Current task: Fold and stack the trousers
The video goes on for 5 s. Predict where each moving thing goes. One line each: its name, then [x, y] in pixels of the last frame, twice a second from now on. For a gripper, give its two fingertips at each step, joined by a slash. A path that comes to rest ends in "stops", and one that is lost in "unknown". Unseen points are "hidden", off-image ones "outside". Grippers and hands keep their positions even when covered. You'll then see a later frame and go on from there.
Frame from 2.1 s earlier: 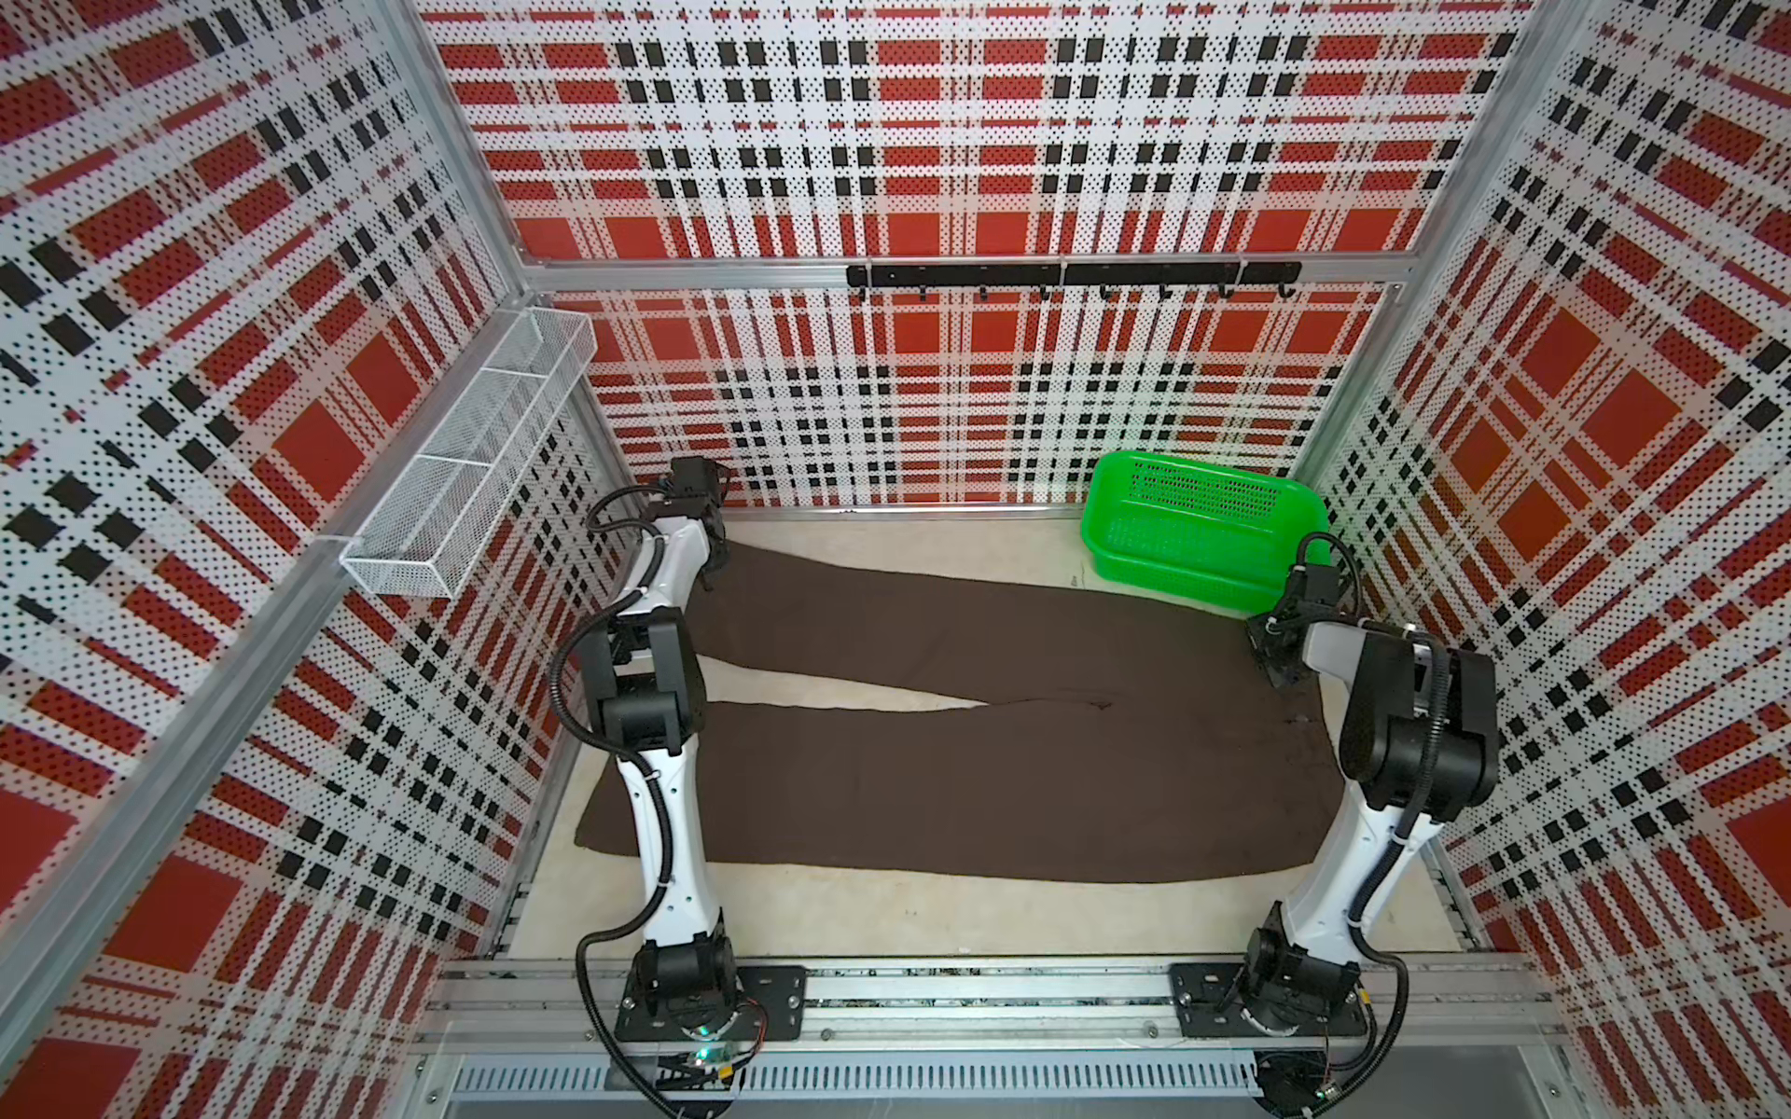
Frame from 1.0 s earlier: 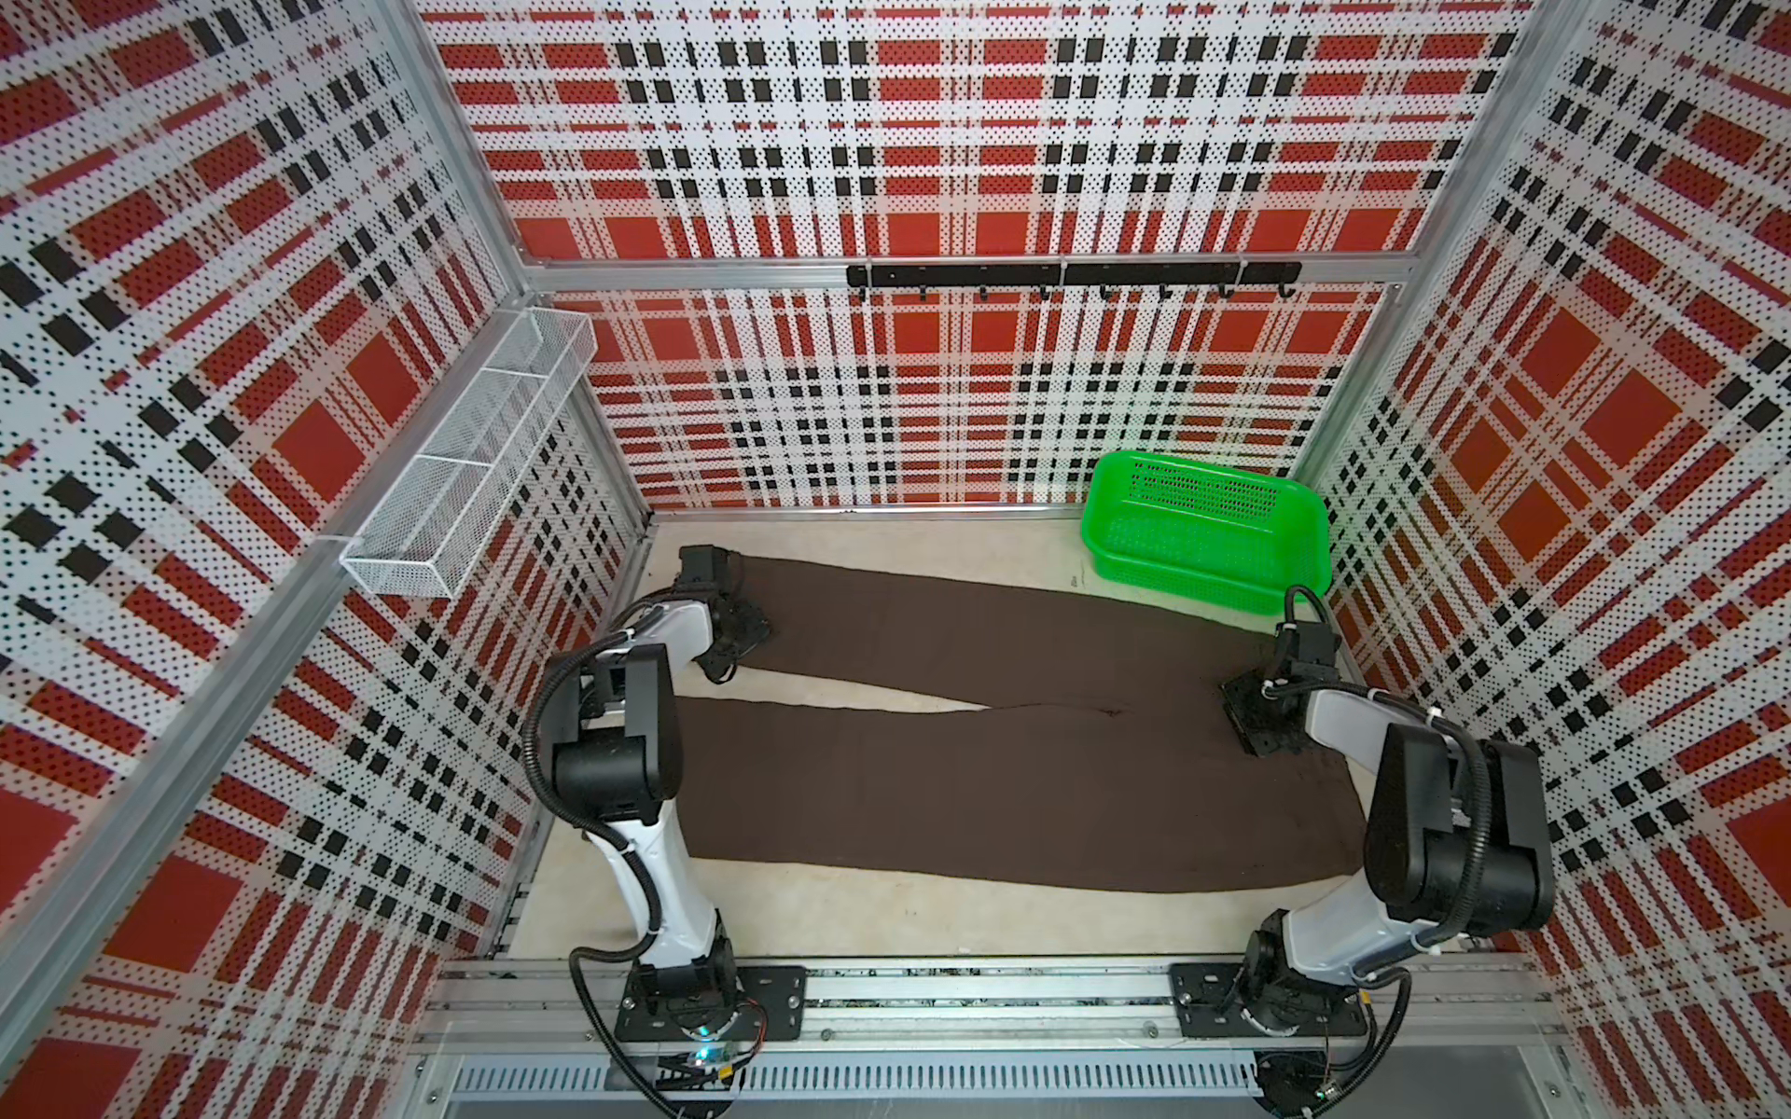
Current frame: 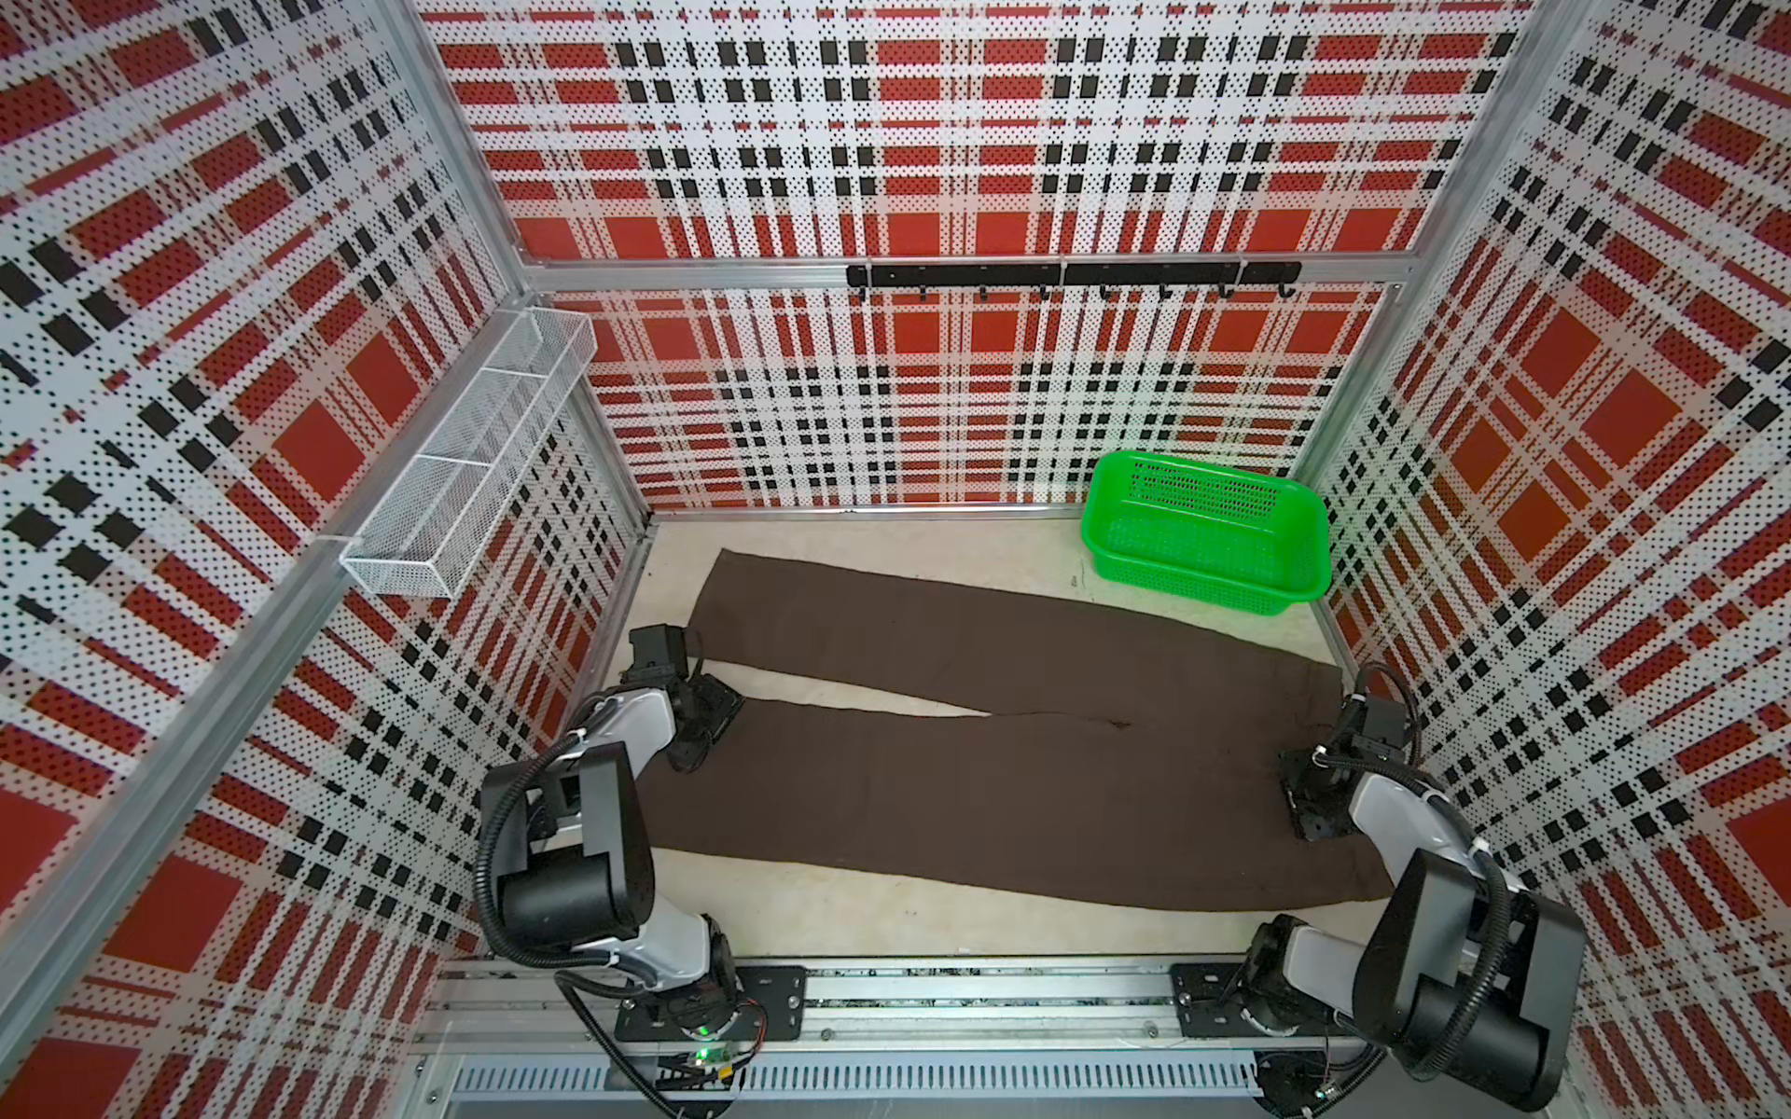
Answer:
robot's left gripper: [708, 746]/[734, 706] [659, 773]/[683, 725] [659, 766]/[687, 719] [688, 653]/[724, 613] [709, 633]/[747, 597] [713, 627]/[753, 591] [714, 621]/[754, 586] [726, 576]/[766, 544] [752, 515]/[791, 489] [727, 562]/[761, 539] [712, 608]/[748, 584]
robot's right gripper: [1283, 777]/[1295, 817] [1282, 773]/[1294, 816] [1299, 800]/[1315, 846] [1342, 711]/[1365, 748] [1348, 701]/[1376, 728] [1343, 689]/[1369, 715] [1341, 695]/[1348, 703] [1360, 683]/[1361, 683] [1345, 691]/[1346, 692] [1332, 698]/[1333, 699] [1331, 700]/[1332, 702]

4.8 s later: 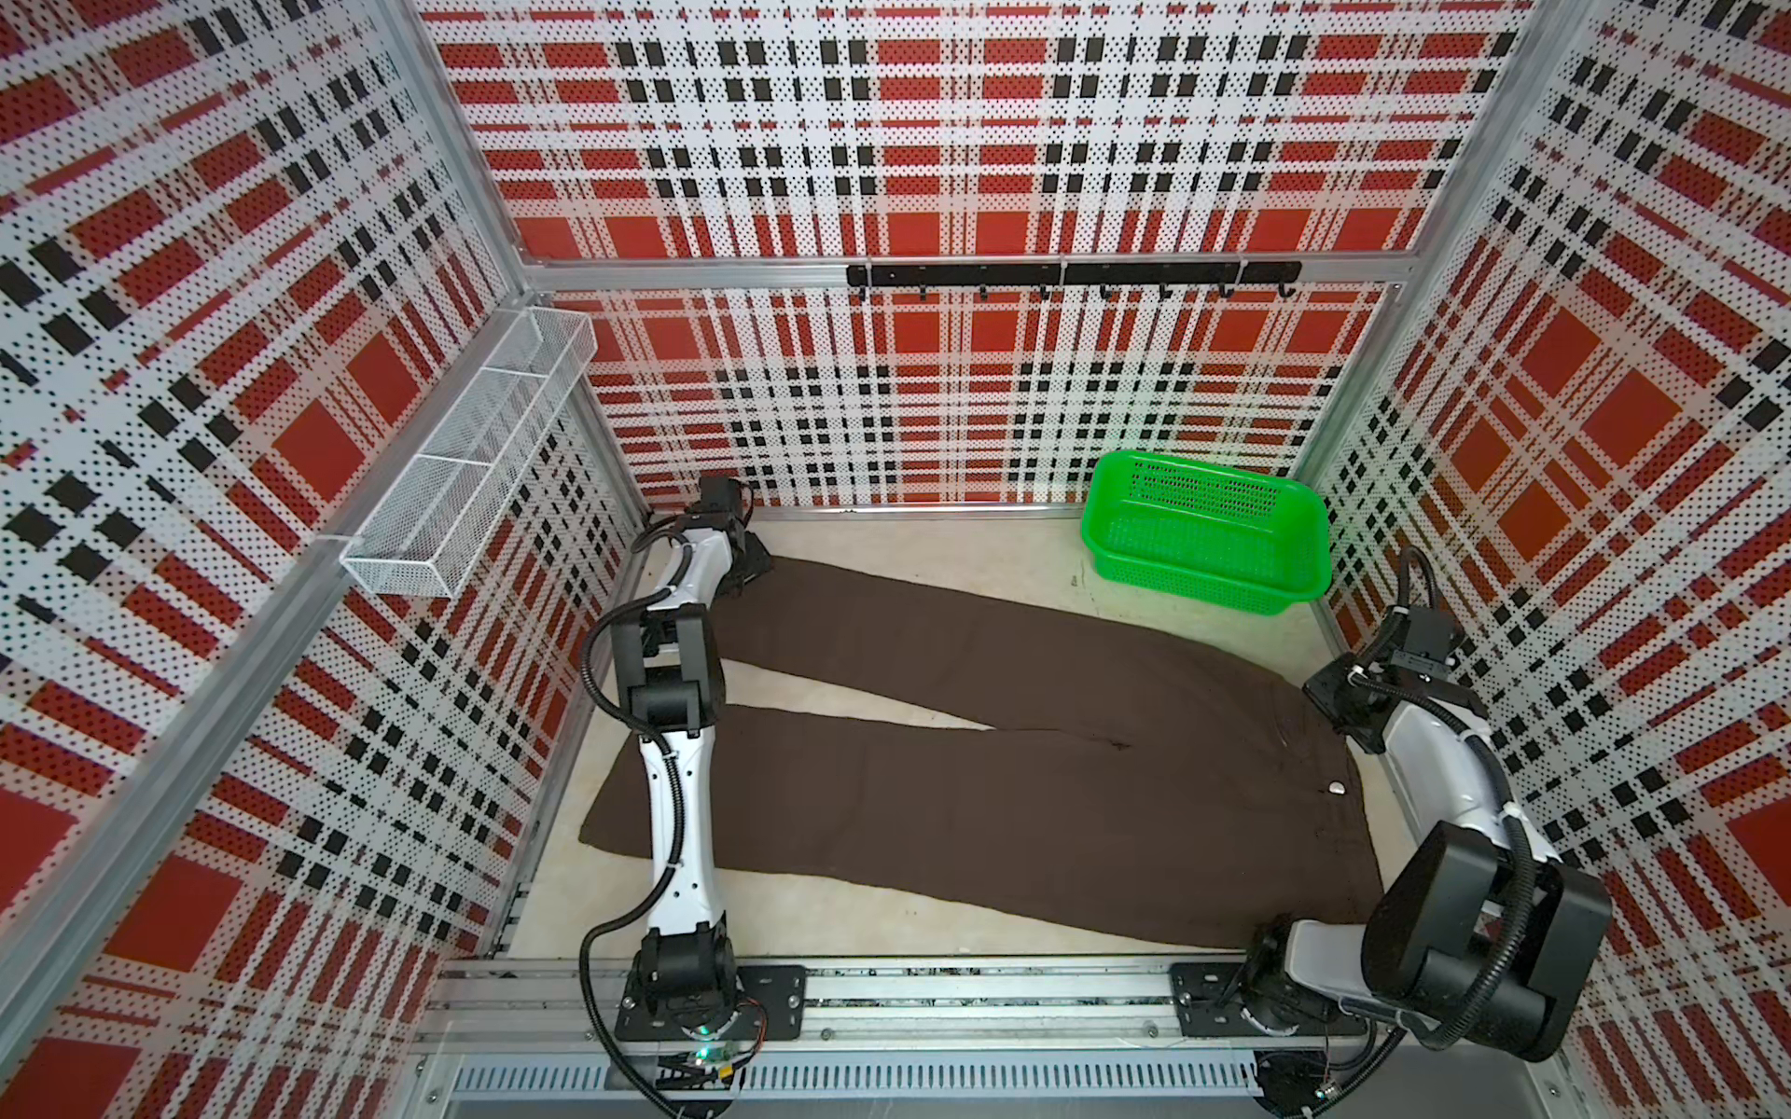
brown trousers: [1002, 764] [998, 767] [996, 769] [996, 769] [996, 769] [996, 769] [996, 764] [998, 745] [1002, 722] [1006, 700] [1022, 688]
robot's left gripper: [723, 591]/[758, 568] [692, 627]/[731, 601] [686, 565]/[721, 539] [690, 596]/[719, 570] [688, 600]/[713, 579] [699, 598]/[713, 586] [705, 576]/[708, 573] [692, 503]/[694, 500] [677, 494]/[679, 491] [684, 446]/[686, 443] [713, 448]/[714, 445]
robot's right gripper: [1330, 700]/[1331, 701] [1334, 697]/[1335, 698] [1333, 699]/[1333, 700] [1333, 696]/[1333, 697] [1330, 694]/[1331, 695] [1325, 692]/[1326, 693] [1322, 689]/[1323, 690] [1328, 664]/[1329, 665] [1359, 655]/[1359, 656] [1375, 617]/[1375, 618] [1403, 588]/[1403, 589]

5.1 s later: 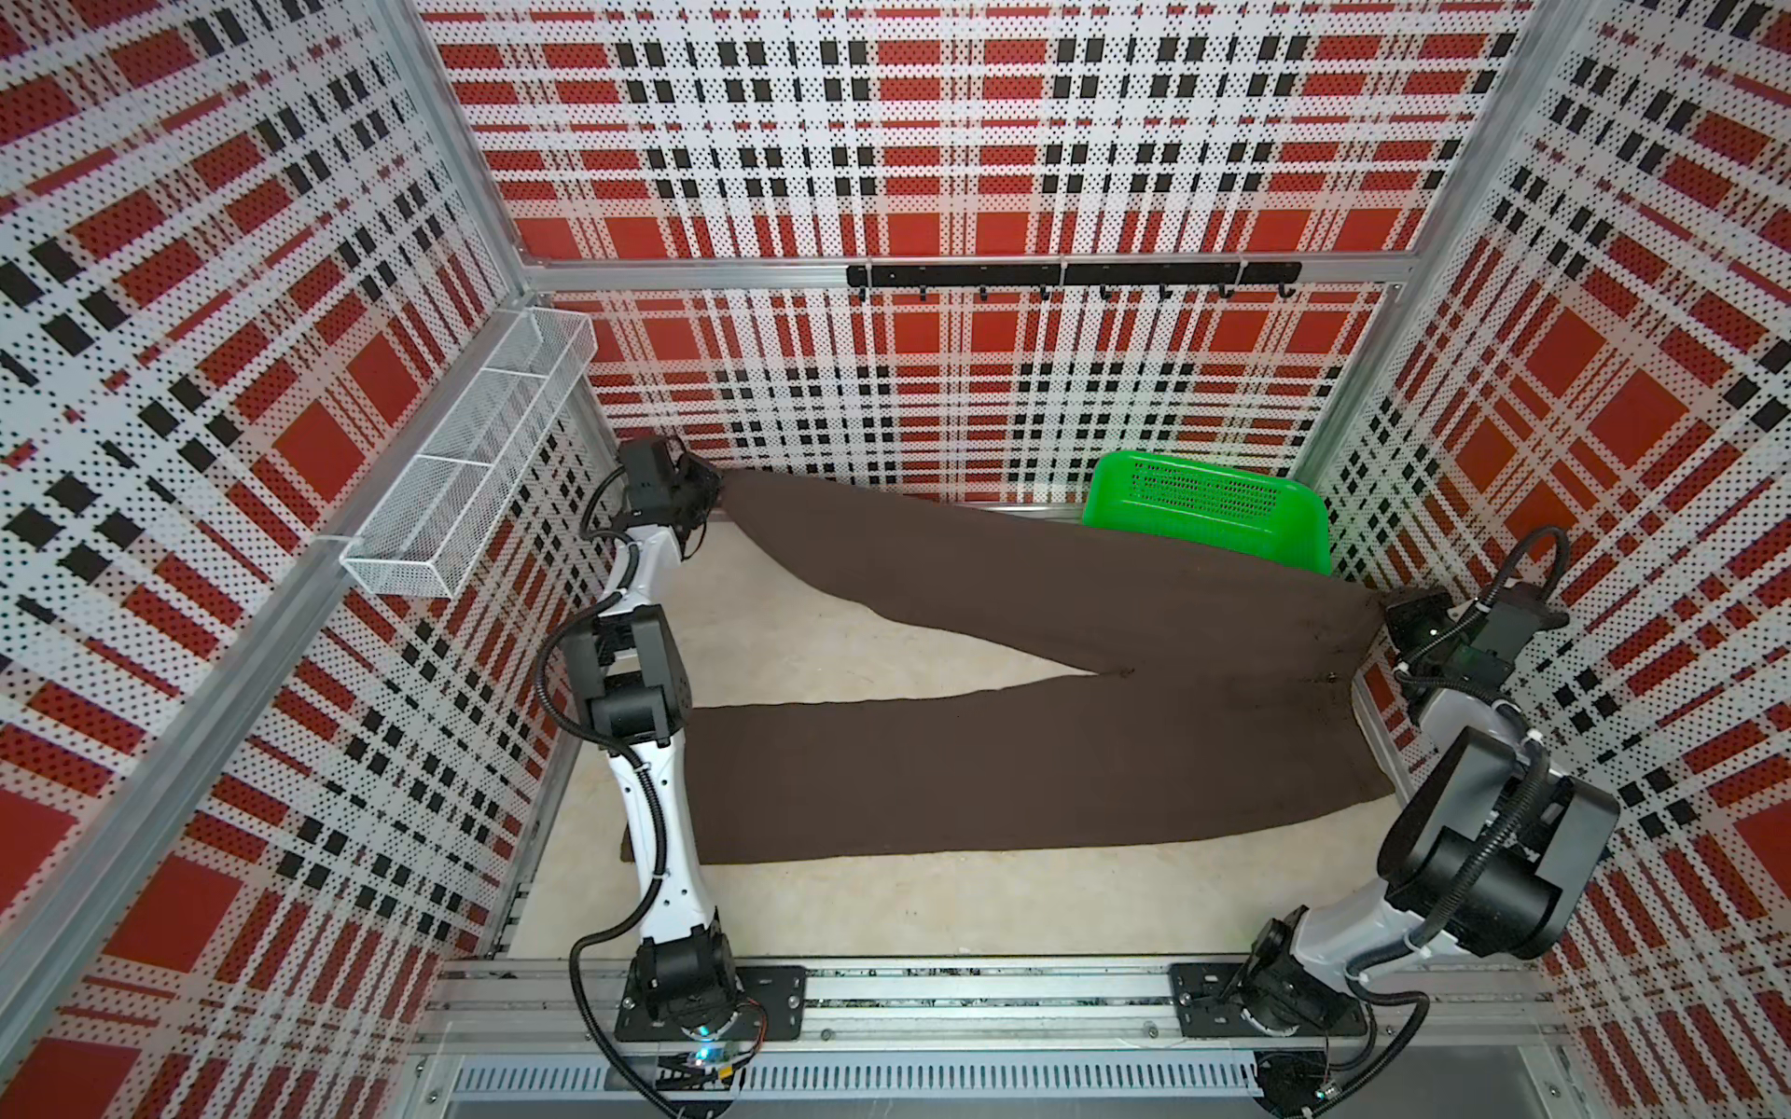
brown trousers: [1027, 685] [1021, 697] [1021, 688] [1016, 699] [1013, 747] [1021, 755] stops
robot's left gripper: [715, 472]/[716, 469] [673, 519]/[675, 516] [655, 491]/[656, 488] [658, 550]/[659, 546] [627, 651]/[628, 648] [613, 695]/[614, 691] [628, 747]/[628, 743] [629, 754]/[630, 750] [614, 677]/[614, 673] [635, 743]/[636, 739] [633, 777]/[639, 739]
robot's right gripper: [1400, 592]/[1401, 593] [1407, 626]/[1408, 627] [1418, 581]/[1419, 582] [1398, 613]/[1398, 614] [1411, 665]/[1411, 666] [1416, 702]/[1417, 704] [1420, 730]/[1421, 731] [1422, 744]/[1423, 745] [1443, 719]/[1444, 720] [1435, 756]/[1436, 757] [1443, 750]/[1461, 774]

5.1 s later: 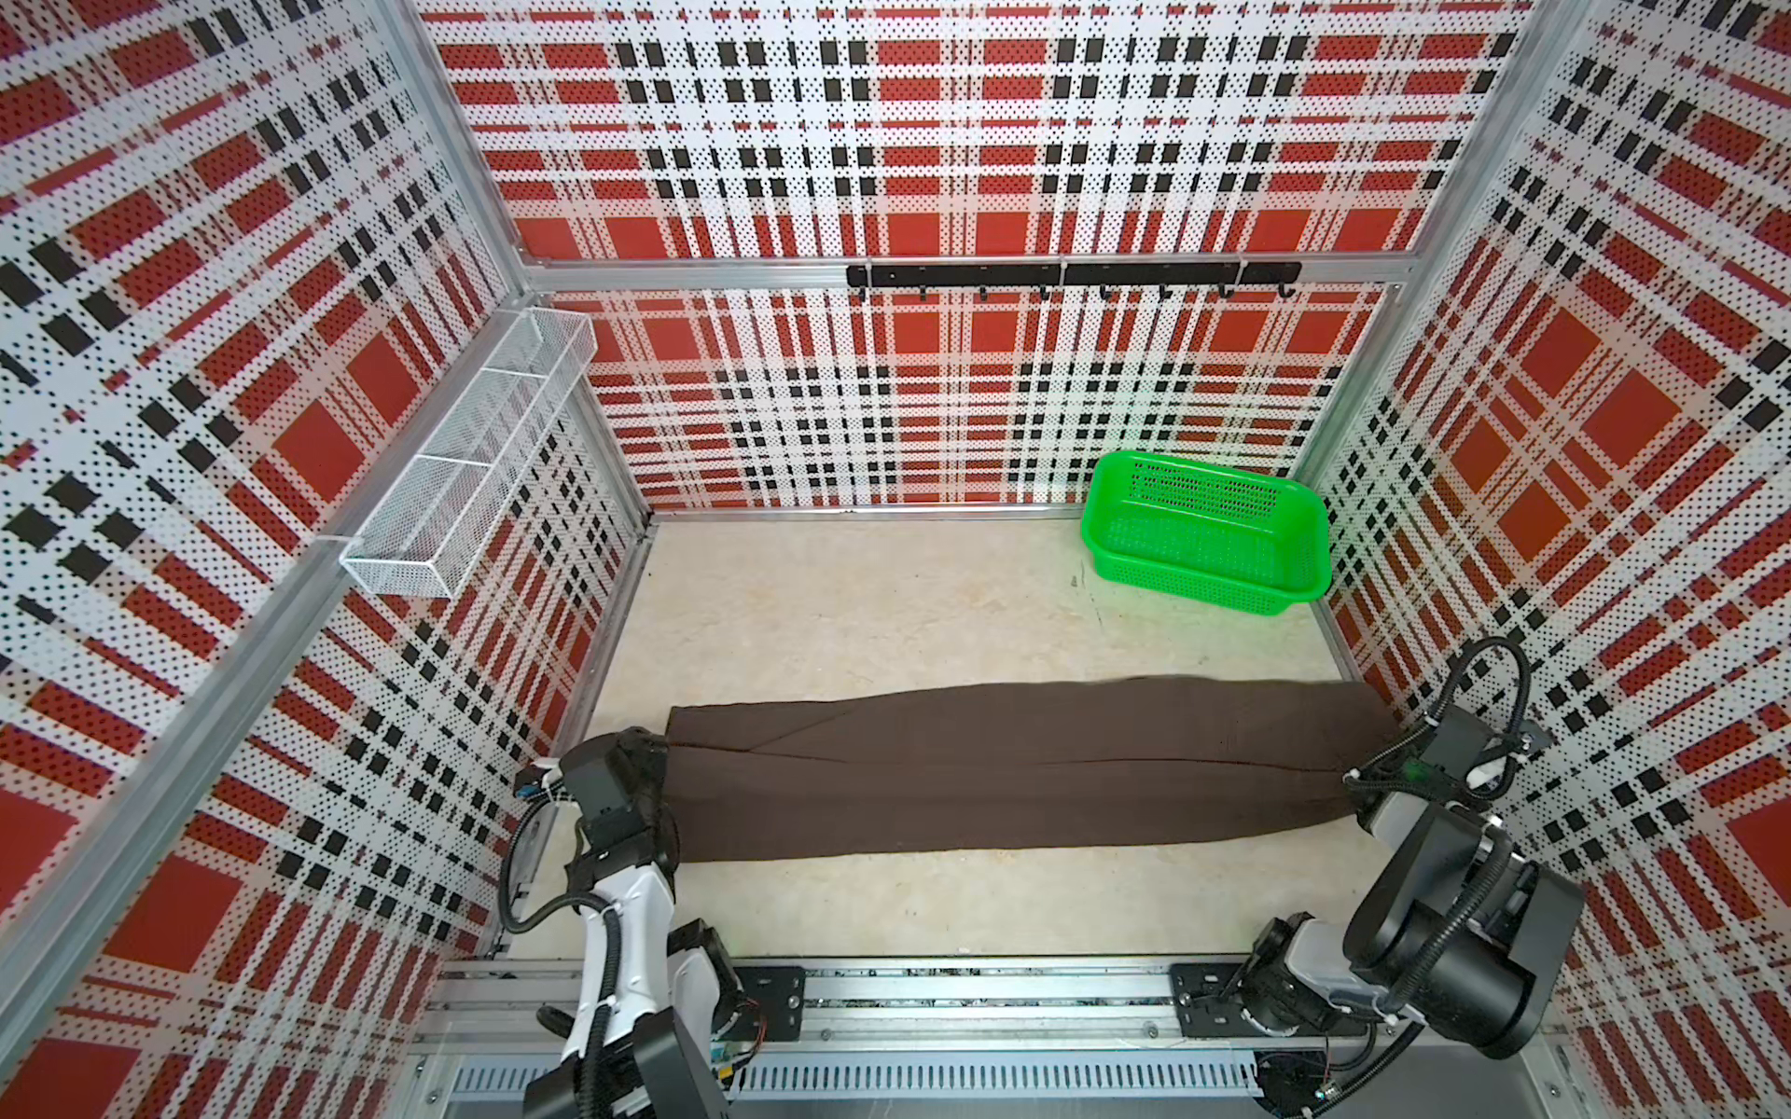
robot's left gripper: [628, 777]/[636, 730] [639, 677]/[653, 642] [790, 670]/[806, 647] [846, 701]/[864, 681] [841, 724]/[861, 701] [845, 762]/[866, 737] [822, 792]/[844, 763] [808, 771]/[840, 727] [796, 789]/[829, 739] [790, 794]/[821, 743] [784, 807]/[814, 755]
robot's right gripper: [1446, 747]/[1468, 778] [1404, 665]/[1426, 693] [1267, 665]/[1280, 685] [1242, 687]/[1255, 708] [1237, 706]/[1253, 727] [1217, 731]/[1231, 750] [1216, 745]/[1230, 763] [1244, 734]/[1260, 757] [1241, 762]/[1258, 786] [1250, 785]/[1250, 785] [1259, 821]/[1259, 821]

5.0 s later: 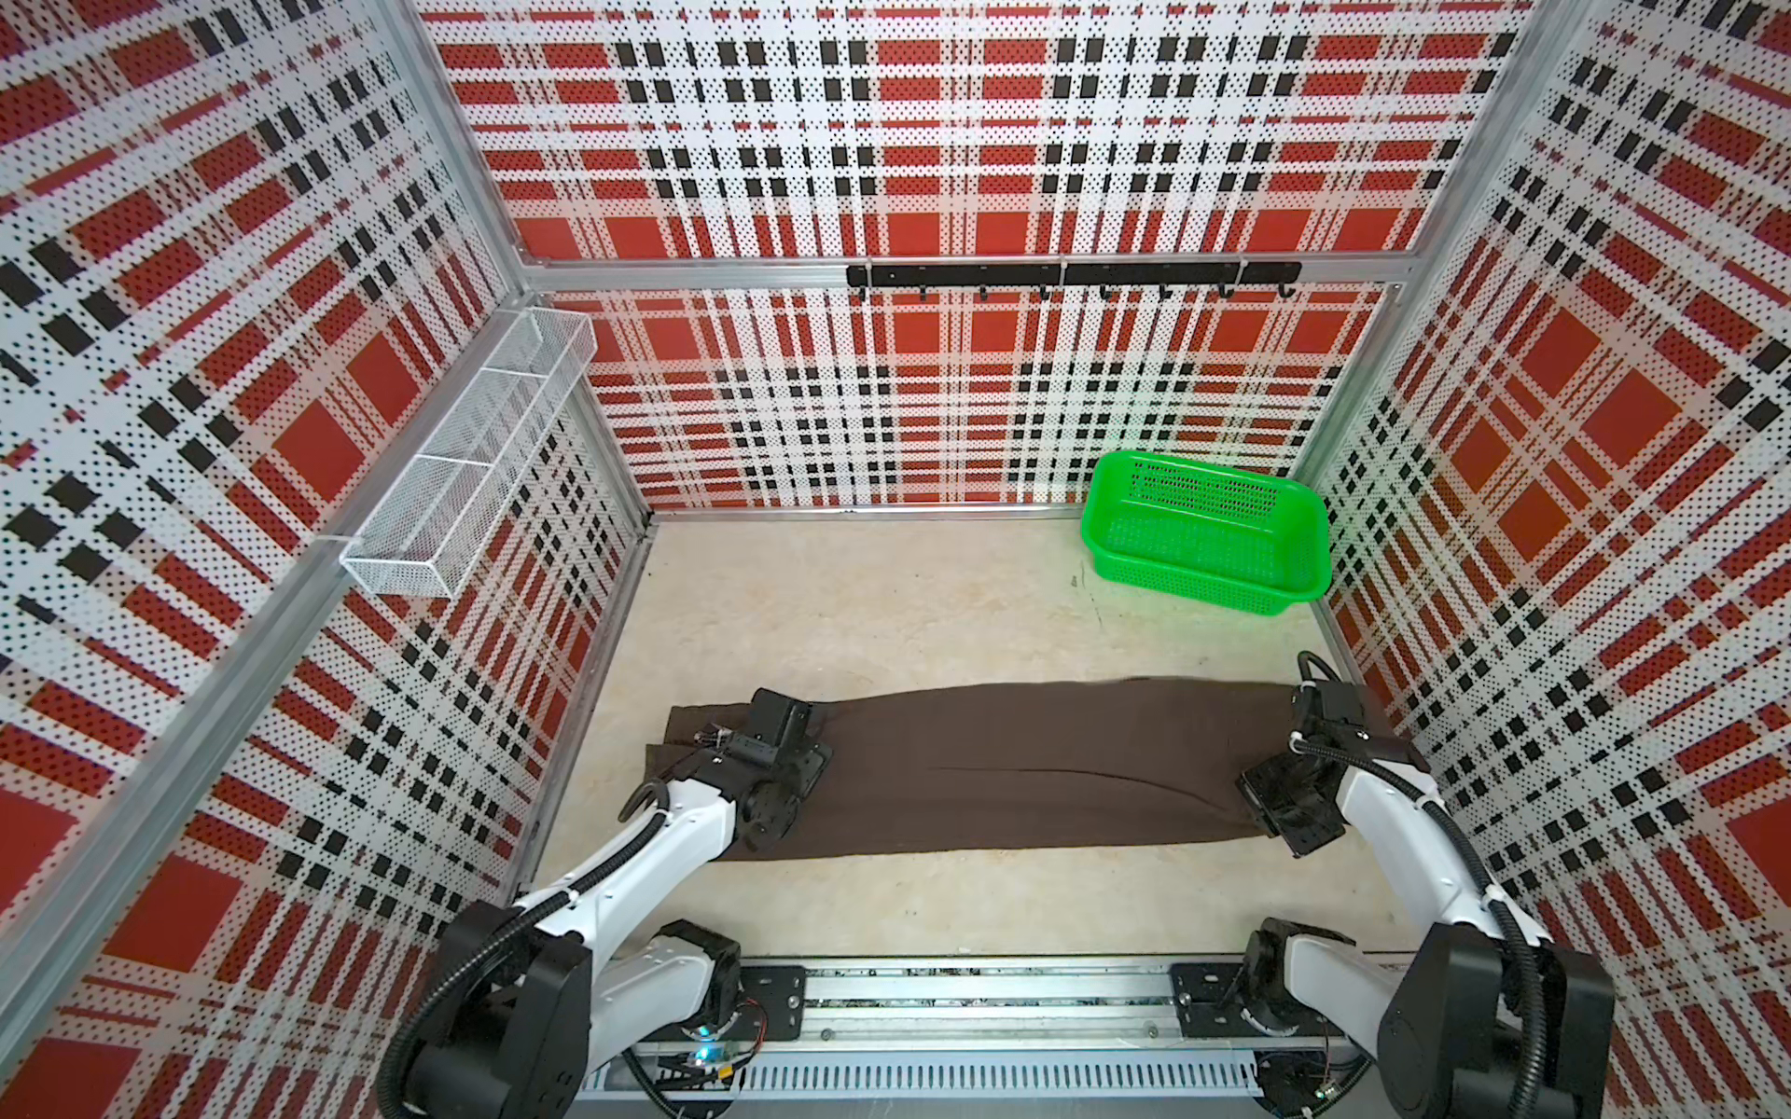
brown trousers: [1033, 767] [1030, 769] [1029, 770] [1028, 771] [1025, 769] [1023, 767] [1024, 769] [1024, 769] [1028, 769] [1048, 764] [1069, 761]
robot's left gripper: [784, 807]/[814, 755] [785, 806]/[813, 757] [772, 794]/[799, 741] [783, 807]/[802, 776] [773, 715]/[774, 713] [760, 787]/[761, 785] [738, 837]/[764, 786] [723, 756]/[755, 694] [689, 759]/[721, 697] [673, 746]/[710, 689] [695, 721]/[737, 679]
robot's right gripper: [1259, 821]/[1259, 821] [1265, 840]/[1265, 840] [1275, 844]/[1275, 844] [1276, 848]/[1276, 848] [1269, 823]/[1269, 823] [1265, 829]/[1265, 829] [1262, 826]/[1275, 843] [1288, 732]/[1317, 770] [1092, 746]/[1102, 752] [1069, 735]/[1078, 741] [1120, 733]/[1129, 739]

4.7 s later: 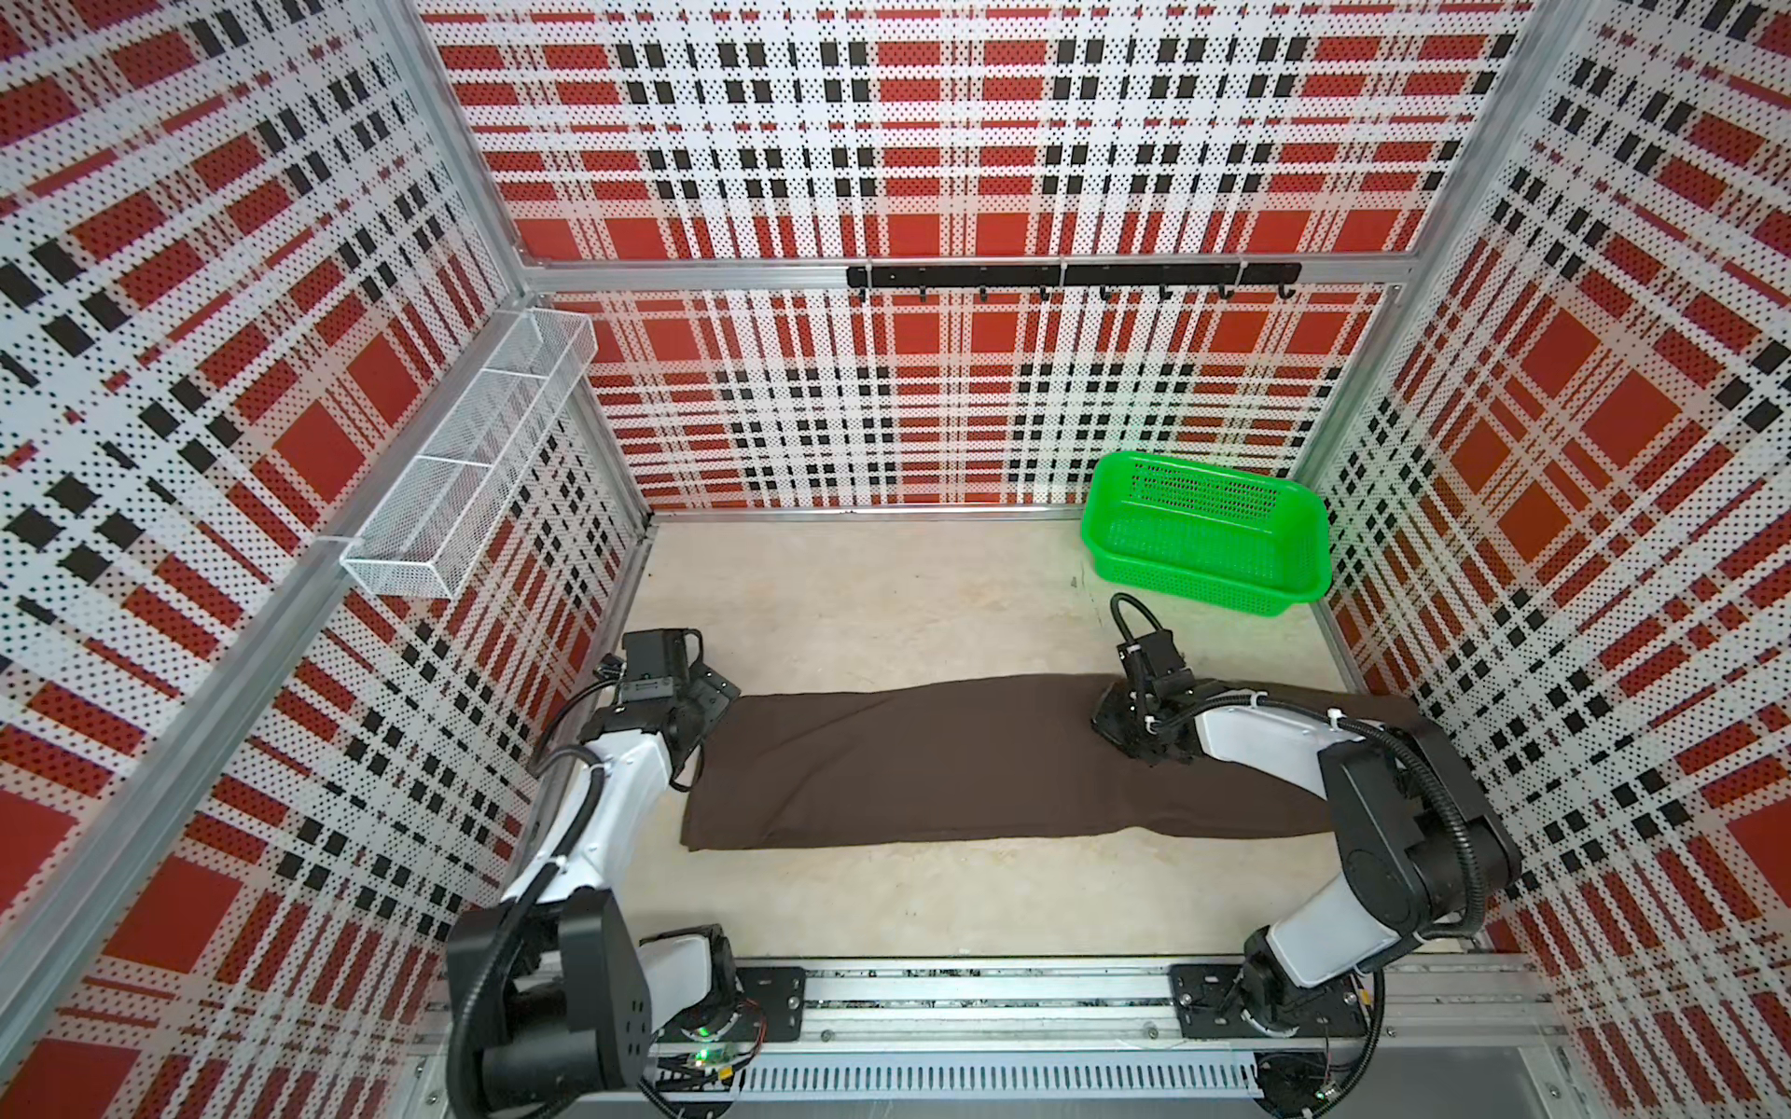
robot's left gripper: [678, 742]/[718, 690] [709, 697]/[746, 667] [730, 714]/[755, 701] [735, 691]/[740, 688] [720, 677]/[734, 671] [718, 689]/[740, 679] [739, 693]/[749, 689] [739, 695]/[745, 693] [723, 674]/[726, 673] [699, 669]/[740, 659] [696, 778]/[735, 756]

